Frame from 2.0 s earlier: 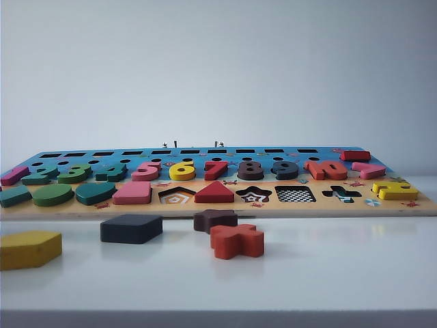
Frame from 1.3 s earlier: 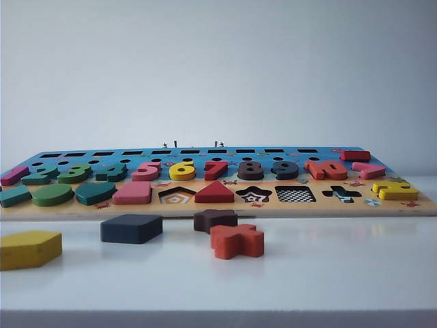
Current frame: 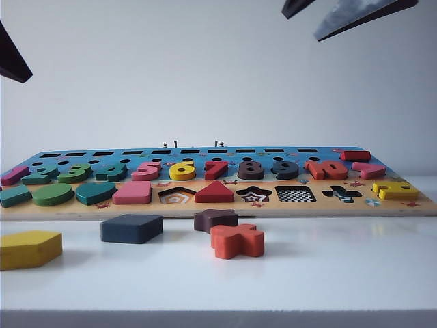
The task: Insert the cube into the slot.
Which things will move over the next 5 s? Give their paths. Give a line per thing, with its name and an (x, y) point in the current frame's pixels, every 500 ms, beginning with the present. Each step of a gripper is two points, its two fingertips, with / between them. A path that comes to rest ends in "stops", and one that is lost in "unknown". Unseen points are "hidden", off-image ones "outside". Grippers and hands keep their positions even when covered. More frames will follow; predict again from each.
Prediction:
dark blue square block: (132, 228) (132, 228) (132, 228) (132, 228) (132, 228) (132, 228) (132, 228) (132, 228) (135, 225) (136, 198) (167, 123)
robot's left gripper: (30, 81)/(30, 81) (32, 76)/(32, 76) (38, 60)/(38, 60) (42, 81)/(42, 81) (55, 76)/(55, 76) (60, 65)/(60, 65) (33, 87)/(33, 87) (31, 90)/(31, 90) (36, 86)/(36, 86) (43, 82)/(43, 82) (52, 64)/(52, 64)
robot's right gripper: (286, 13)/(316, 37) (241, 85)/(261, 101) (168, 162)/(201, 156) (110, 182)/(162, 175) (99, 216)/(152, 202) (90, 221)/(142, 207) (96, 224)/(142, 211) (101, 233)/(140, 221) (116, 230)/(142, 221) (120, 220)/(146, 213) (150, 111)/(176, 116)

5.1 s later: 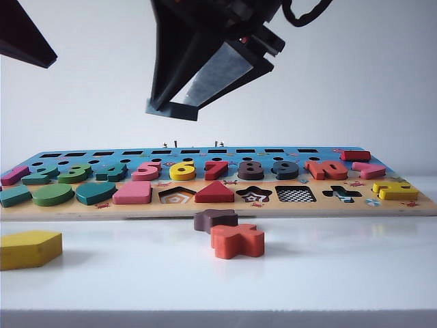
dark blue square block: (172, 110) (260, 121) (286, 140) (303, 157) (293, 168) (298, 177) (295, 178) (296, 183) stops
robot's left gripper: (53, 62)/(53, 62) (67, 51)/(67, 51) (78, 44)/(78, 44) stops
robot's right gripper: (157, 106)/(183, 111) (251, 122)/(264, 120) (277, 134)/(275, 125) (308, 165)/(300, 151) (291, 168)/(285, 153) (296, 185)/(290, 170) (293, 186)/(288, 171) (294, 190)/(289, 175) stops

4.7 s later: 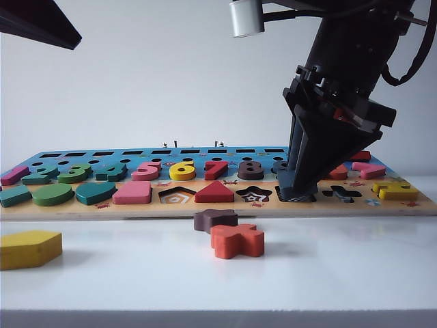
robot's right gripper: (295, 191)/(290, 177) (295, 191)/(290, 177) (294, 196)/(289, 180) (295, 198)/(288, 178) (293, 193)/(288, 173) (289, 154)/(291, 143) (313, 158)/(313, 157) (324, 183)/(324, 182) (324, 189)/(324, 189) (322, 188)/(322, 188) (321, 196)/(321, 196)

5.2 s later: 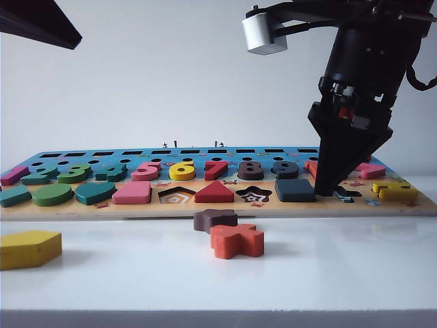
robot's left gripper: (78, 43)/(78, 43) (81, 34)/(81, 34) (81, 34)/(81, 34) (77, 36)/(77, 36) (64, 21)/(64, 21) (28, 44)/(28, 44) (10, 86)/(10, 86) outside outside stops
robot's right gripper: (318, 195)/(318, 194) (329, 172)/(329, 171) (300, 48)/(301, 48) (391, 43)/(392, 43) outside outside outside outside stops

